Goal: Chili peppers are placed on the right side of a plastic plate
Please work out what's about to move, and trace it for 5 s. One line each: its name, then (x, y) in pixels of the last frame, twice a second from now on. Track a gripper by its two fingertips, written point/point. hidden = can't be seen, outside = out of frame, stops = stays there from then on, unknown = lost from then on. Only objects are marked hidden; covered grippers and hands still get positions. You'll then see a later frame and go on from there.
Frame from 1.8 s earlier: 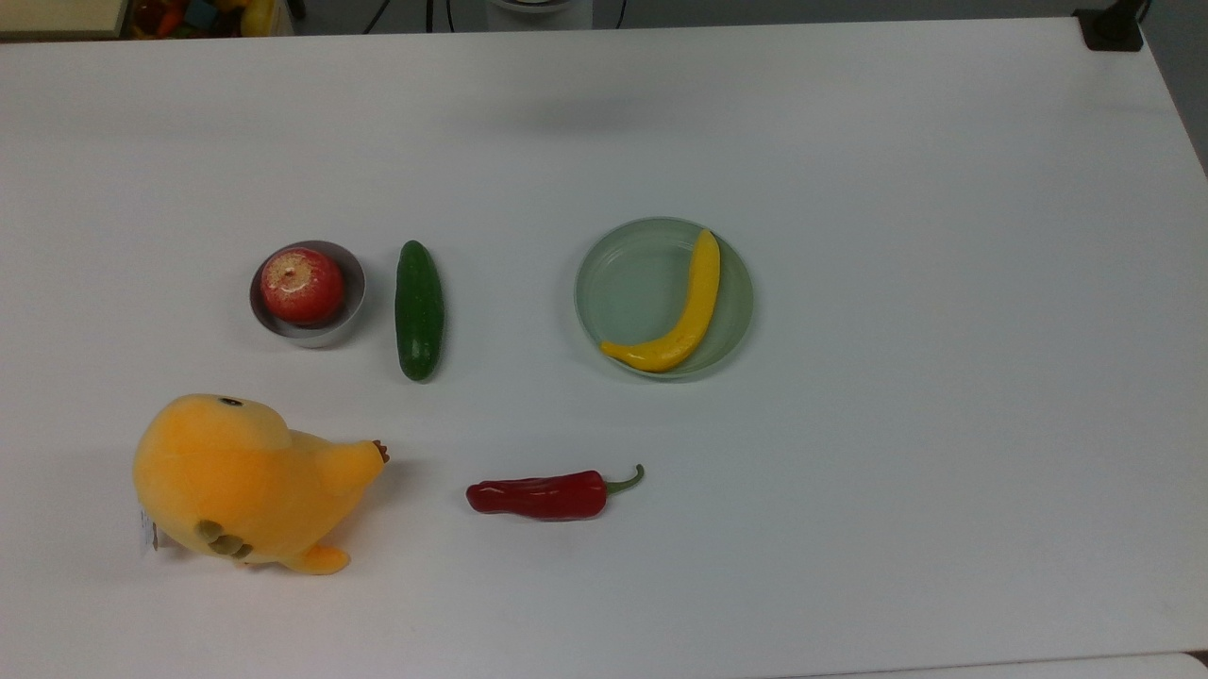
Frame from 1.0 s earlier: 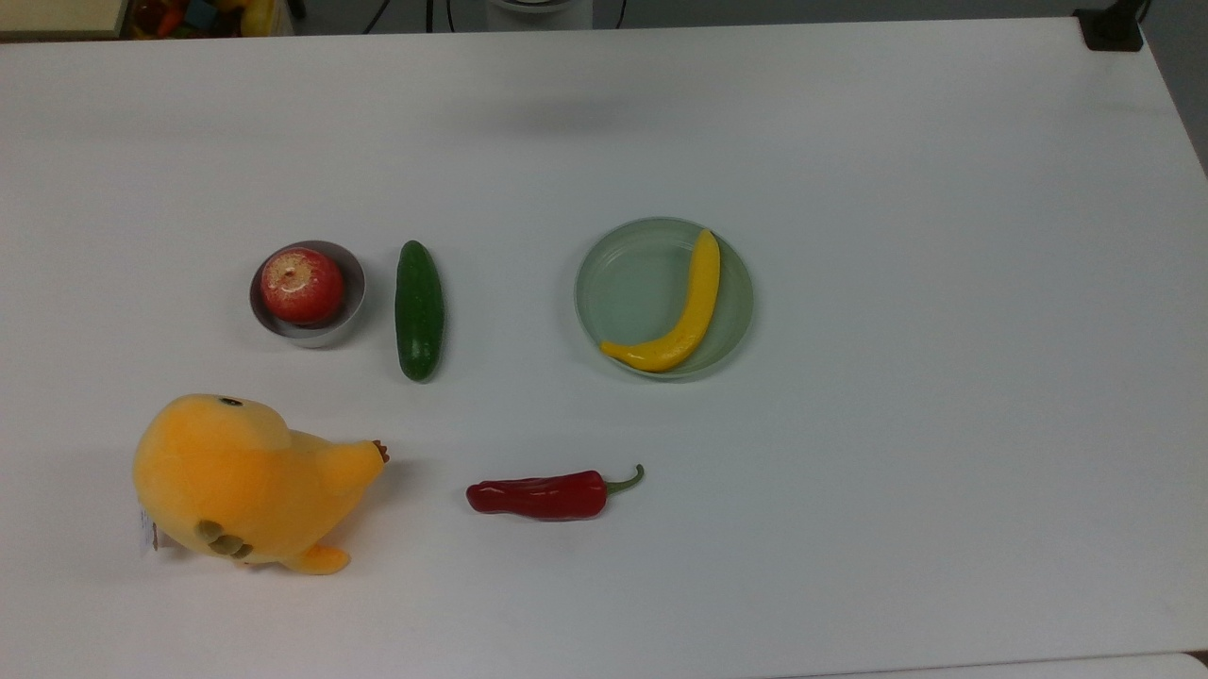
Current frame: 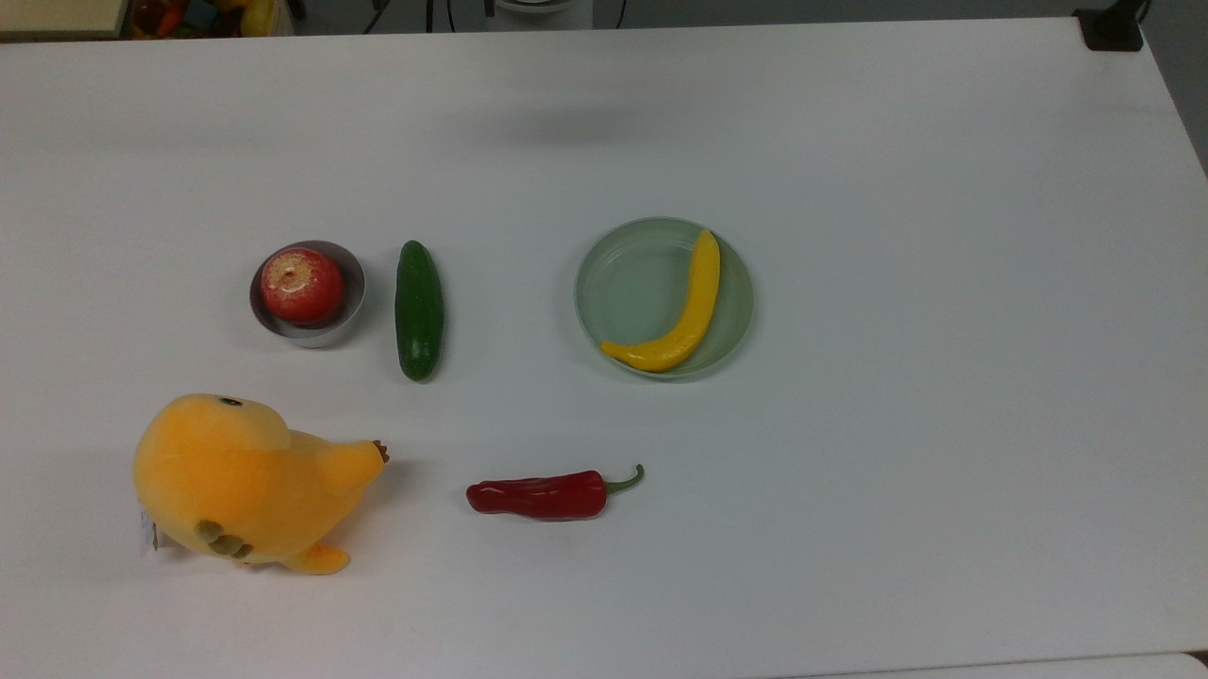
gripper: (385, 5)/(486, 12) (422, 39)/(523, 41) (422, 103)/(523, 119) (433, 184)/(518, 224) (458, 251)/(517, 304) (478, 351)/(516, 410) (486, 425)/(520, 479) (492, 447)/(525, 500) (500, 453)/(533, 506) (507, 464)/(536, 507) (515, 458)/(552, 510)

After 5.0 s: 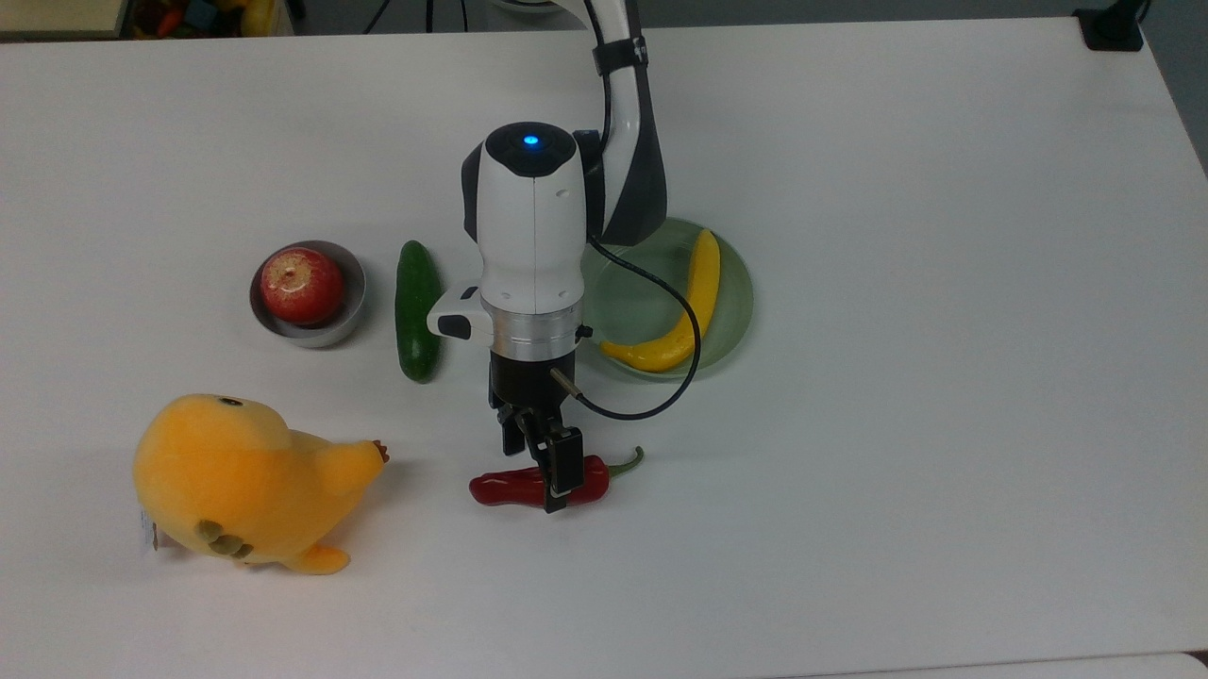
red chili pepper: (551, 483) (543, 481) (540, 481) (532, 451) (591, 380) (696, 319) (728, 288) (595, 295) (524, 267) (519, 278) (512, 297)
gripper: (514, 458)/(552, 510) (530, 477)/(552, 505) (531, 479)/(552, 505) (521, 449)/(543, 476) (565, 370)/(598, 396) (702, 301)/(749, 312) (723, 282)/(770, 289) (558, 297)/(605, 297) (498, 258)/(543, 254) (495, 278)/(537, 275) (497, 305)/(541, 303)

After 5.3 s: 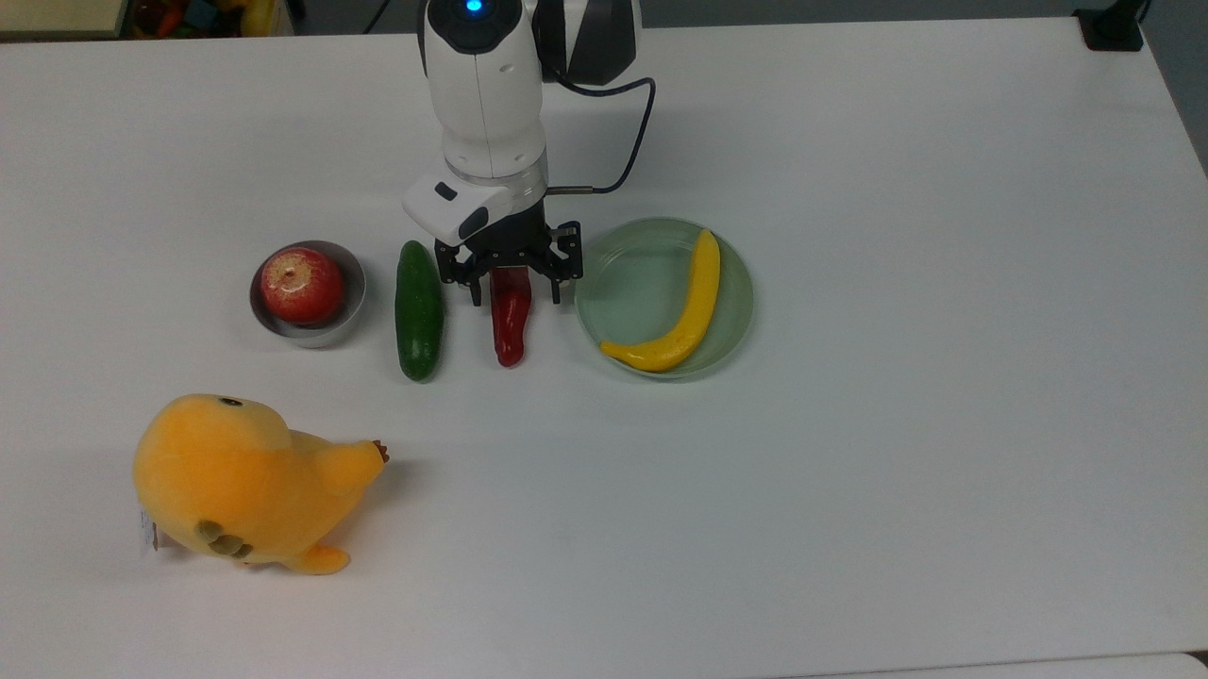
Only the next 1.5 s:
gripper: (481, 303)/(551, 301) (464, 280)/(548, 279) (436, 174)/(530, 177) (383, 48)/(483, 59)

